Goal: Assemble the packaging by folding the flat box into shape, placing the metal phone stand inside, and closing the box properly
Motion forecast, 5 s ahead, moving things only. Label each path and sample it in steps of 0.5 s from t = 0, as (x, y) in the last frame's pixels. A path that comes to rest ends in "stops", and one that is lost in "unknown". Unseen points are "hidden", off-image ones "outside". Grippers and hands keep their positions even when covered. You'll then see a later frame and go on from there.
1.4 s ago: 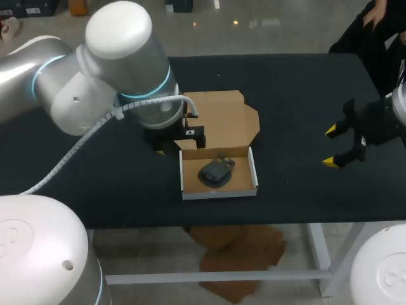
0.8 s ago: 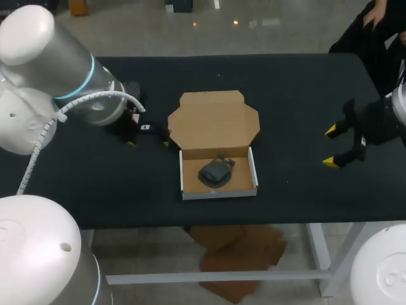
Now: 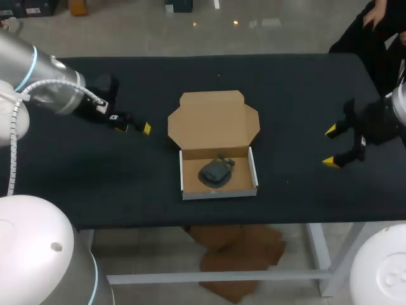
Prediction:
robot's left gripper: (134, 128) (142, 123) (141, 124) (144, 124) (153, 125) (161, 125) (168, 126) (173, 127) (178, 128) (180, 127) (182, 128)
robot's right gripper: (330, 146) (330, 146) (327, 135) (316, 112) (301, 97) (292, 91) (287, 89) (281, 88) (279, 87) (275, 87) (273, 84)

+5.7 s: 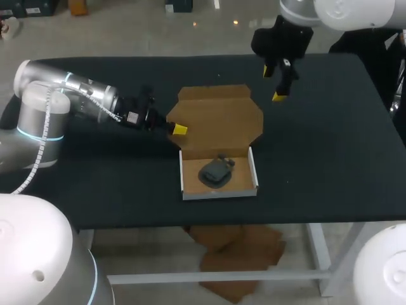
cardboard mailer box: (216, 142) (216, 144) (216, 146) (215, 146) (214, 147) (213, 147) (214, 150) stops
robot's right gripper: (273, 84) (272, 84) (271, 83) (271, 83) (270, 82) (269, 82) (268, 81) (260, 76) (245, 66) (230, 70) (220, 77)

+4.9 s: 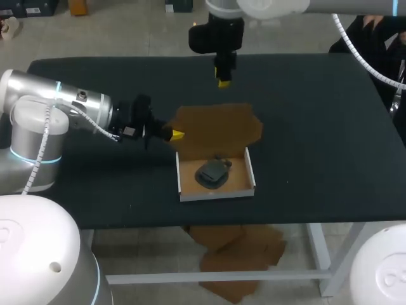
robot's right gripper: (221, 77) (222, 78) (222, 78) (222, 77) (221, 80) (217, 89) (214, 96) (212, 101) (213, 107) (213, 111) (212, 113)

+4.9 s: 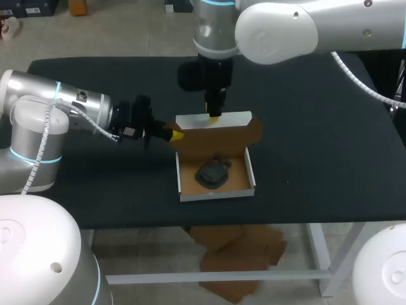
cardboard mailer box: (215, 156) (215, 155) (215, 155) (215, 155) (215, 156) (215, 158) (215, 162) (216, 167) stops
robot's left gripper: (178, 133) (178, 133) (178, 134) (178, 133) (178, 133) (178, 133) (180, 140) (180, 145) (180, 146) (180, 151) (180, 157)
robot's right gripper: (212, 112) (213, 114) (211, 114) (212, 100) (216, 93) (223, 95) (225, 96) (228, 99) (228, 99) (235, 106) (239, 109)

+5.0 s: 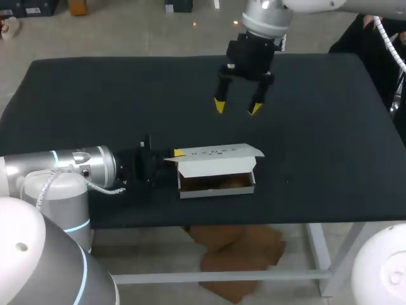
robot's left gripper: (180, 157) (180, 159) (180, 160) (180, 160) (180, 160) (180, 160) (176, 161) (154, 164) (138, 153) (148, 142) (147, 124)
robot's right gripper: (239, 109) (249, 124) (252, 141) (252, 147) (255, 153) (254, 154) (254, 153) (254, 155) stops

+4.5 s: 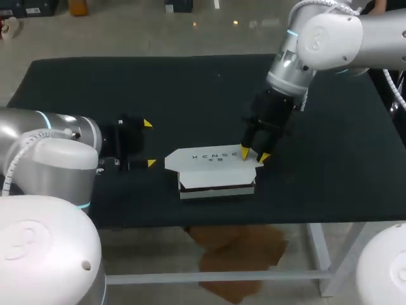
robot's left gripper: (148, 142) (147, 124) (161, 119) (162, 118) (168, 130) (171, 132) (172, 137) (177, 143) (178, 153) (178, 159) (177, 163)

